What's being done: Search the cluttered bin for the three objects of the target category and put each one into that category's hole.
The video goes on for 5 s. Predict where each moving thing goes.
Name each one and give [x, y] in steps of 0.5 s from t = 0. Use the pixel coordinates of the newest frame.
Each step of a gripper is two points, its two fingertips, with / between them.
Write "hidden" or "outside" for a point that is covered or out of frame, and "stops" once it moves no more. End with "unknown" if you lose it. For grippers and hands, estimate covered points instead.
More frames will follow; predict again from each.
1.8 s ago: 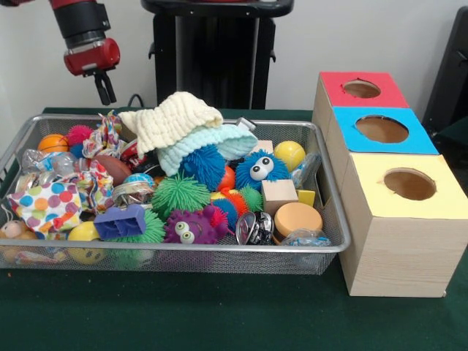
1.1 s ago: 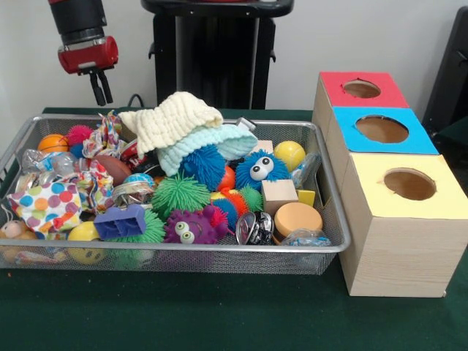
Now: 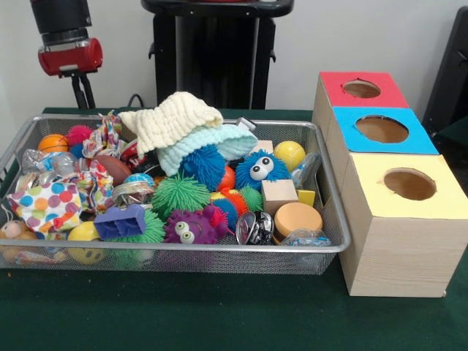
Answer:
gripper: [84, 109]/[84, 109] [88, 111]/[88, 111] [88, 111]/[88, 111] [94, 110]/[82, 111] [103, 110]/[81, 112] [102, 109]/[80, 112] [104, 112]/[82, 114] [115, 114]/[94, 117] [116, 114]/[96, 116] [109, 112]/[89, 114] [98, 114]/[77, 115]

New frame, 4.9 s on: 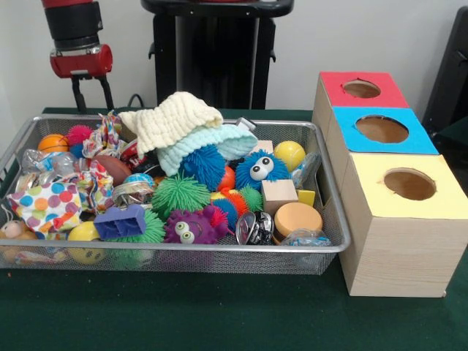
gripper: [101, 111]/[81, 112] [103, 121]/[81, 122] [108, 126]/[86, 126] [108, 127]/[86, 127] [97, 112]/[74, 111] [60, 70]/[38, 67] [66, 64]/[44, 61] [94, 86]/[70, 84] [107, 94]/[84, 93] [95, 90]/[73, 88] [92, 79]/[71, 77]

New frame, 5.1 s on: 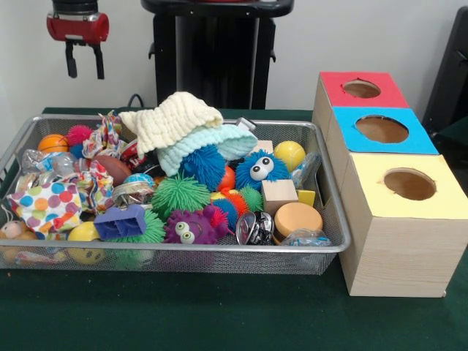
gripper: [92, 78]/[72, 76] [104, 78]/[83, 77] [100, 84]/[79, 82] [83, 106]/[60, 104] [78, 134]/[54, 132] [104, 155]/[78, 155] [130, 176]/[104, 176] [118, 181]/[92, 180] [105, 176]/[80, 175] stops

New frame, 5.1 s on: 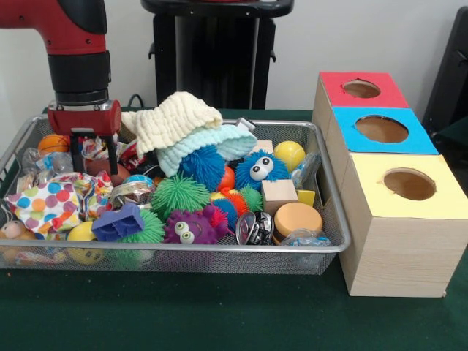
gripper: [104, 175]/[79, 175] [104, 175]/[79, 175] [104, 175]/[79, 175] [104, 175]/[79, 175] [94, 173]/[70, 173] [52, 169]/[29, 170] [49, 177]/[25, 179] [53, 180]/[28, 182] [76, 184]/[51, 187] [78, 181]/[52, 183] [72, 174]/[46, 175]

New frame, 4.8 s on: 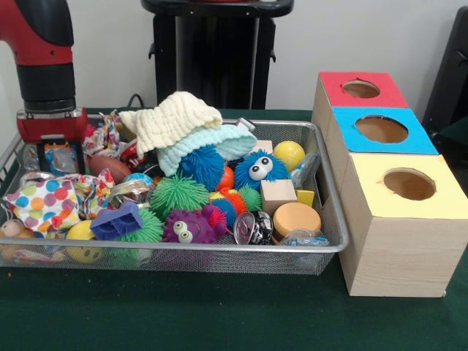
crushed clear plastic bottle: [52, 157] [48, 150] [46, 146] [47, 146] [46, 144] [45, 141] [44, 141] [43, 141] [43, 143] [46, 152] [51, 164]
gripper: [73, 179]/[47, 181] [66, 163]/[40, 164] [62, 158]/[36, 158] [64, 159]/[37, 159] [61, 157]/[35, 156] [51, 147]/[24, 145] [46, 136]/[20, 134] [44, 135]/[18, 133] [42, 135]/[16, 133] [41, 138]/[14, 137] [55, 150]/[28, 153]

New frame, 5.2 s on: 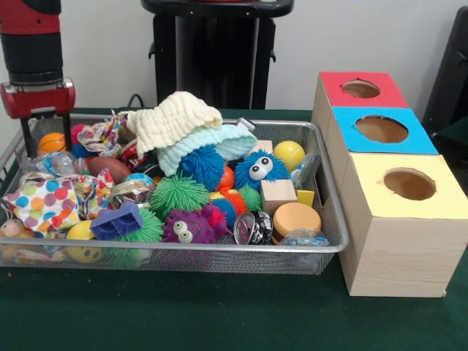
gripper: [61, 154]/[35, 158] [66, 157]/[41, 163] [66, 159]/[41, 165] [62, 160]/[38, 166] [61, 161]/[37, 166] [60, 161]/[36, 166] [60, 161]/[36, 166] [62, 163]/[39, 169] [72, 164]/[53, 171] [86, 171]/[70, 179] [86, 172]/[71, 180]

